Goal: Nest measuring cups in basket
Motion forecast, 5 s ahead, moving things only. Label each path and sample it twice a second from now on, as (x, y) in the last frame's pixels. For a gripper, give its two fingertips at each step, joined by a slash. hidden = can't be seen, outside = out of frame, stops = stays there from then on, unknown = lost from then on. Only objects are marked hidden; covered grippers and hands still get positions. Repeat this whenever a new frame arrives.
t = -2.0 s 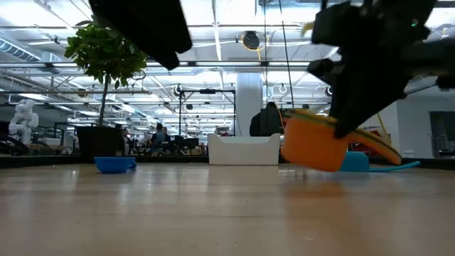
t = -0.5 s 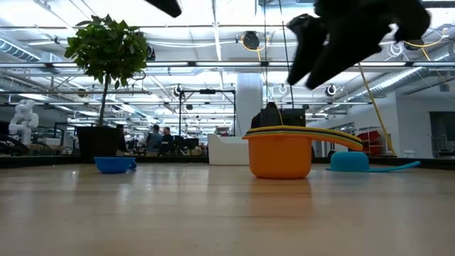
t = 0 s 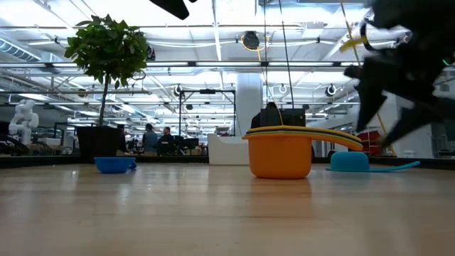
teal measuring cup: (360, 163) (360, 163) (370, 163) (373, 163) (373, 163) (373, 163) (374, 157) (368, 139) (351, 90) (341, 31) (350, 15)
robot's left gripper: (189, 15)/outside (190, 15)/outside (191, 14)/outside (190, 13)/outside (191, 14)/outside (190, 14)/outside (190, 14)/outside (190, 14)/outside (199, 20)/(211, 8) (256, 10)/outside outside
robot's right gripper: (382, 145)/(360, 131) (389, 148)/(366, 137) (424, 160)/(397, 151) (422, 154)/(397, 145) (440, 165)/(415, 156) (435, 170)/(415, 164) (432, 169)/(425, 168) (425, 162)/(425, 162) (394, 112)/(394, 112) (368, 68)/(368, 68) (383, 25)/(383, 25)

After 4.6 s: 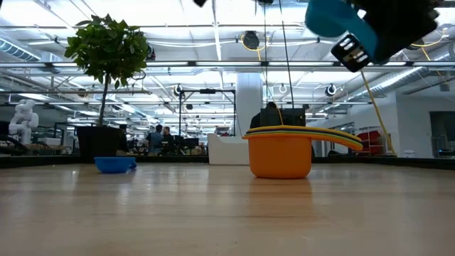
teal measuring cup: (340, 23) (352, 13) (365, 3) (362, 5) (338, 14) (332, 14) (332, 12) (327, 18) (325, 20) (326, 18) (315, 27)
robot's left gripper: (270, 2)/outside outside outside outside outside outside (296, 7)/outside outside outside outside outside
robot's right gripper: (378, 57)/(378, 57) (379, 19)/(379, 19) (378, 21)/(378, 21) (379, 26)/(379, 26) (365, 51)/(365, 51) (363, 51)/(363, 51) (359, 45)/(359, 45) (359, 58)/(359, 58) (356, 56)/(356, 56) (357, 56)/(357, 56) (346, 60)/(339, 64)

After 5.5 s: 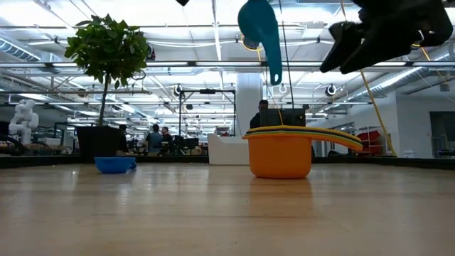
teal measuring cup: (261, 32) (258, 34) (249, 18) hidden hidden hidden hidden hidden (259, 2) (273, 41) (295, 71)
robot's left gripper: outside (239, 7)/(240, 7) (221, 8)/(221, 8) outside outside outside outside outside outside outside outside
robot's right gripper: (341, 71)/(323, 70) (337, 58)/(324, 44) (341, 38)/(333, 12) (344, 25)/outside outside outside outside outside outside (304, 18)/(304, 18) (331, 56)/(331, 56)

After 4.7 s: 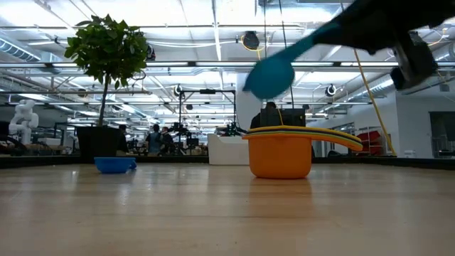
teal measuring cup: (283, 67) (299, 76) (298, 95) (293, 100) (295, 110) (293, 120) (292, 131) (291, 137) stops
robot's left gripper: outside outside outside outside outside outside outside outside outside (78, 1)/outside outside
robot's right gripper: (314, 39)/(314, 38) (340, 47)/(340, 47) (334, 72)/(334, 72) (323, 78)/(323, 78) (324, 91)/(320, 85) (330, 103)/(320, 90) (347, 119)/(323, 114) (345, 61)/(320, 74) (337, 34)/(319, 45) (351, 30)/(337, 43) (353, 39)/(340, 49)

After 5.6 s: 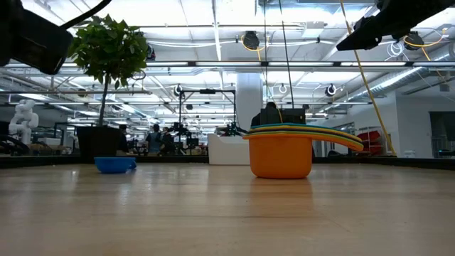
red measuring cup: hidden hidden hidden hidden hidden (41, 134) (203, 43) (255, 55) (286, 43) (318, 32) (343, 23)
robot's left gripper: outside outside outside outside outside (29, 79)/(28, 79) (161, 12)/(161, 11) (220, 30)/(220, 30) (275, 10)/(275, 10) (278, 0)/outside outside
robot's right gripper: (352, 37)/(339, 47) (352, 37)/(339, 47) (352, 37)/(339, 47) (352, 37)/(339, 47) (352, 37)/(339, 47) (350, 34)/(337, 44) outside/(323, 17) outside/(296, 6) (287, 26)/(280, 33) (287, 28)/(286, 28) outside

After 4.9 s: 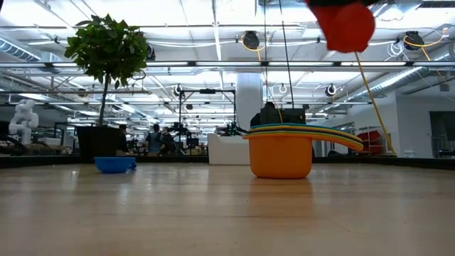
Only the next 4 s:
robot's right gripper: (308, 5)/(308, 5) outside outside outside outside outside outside outside outside

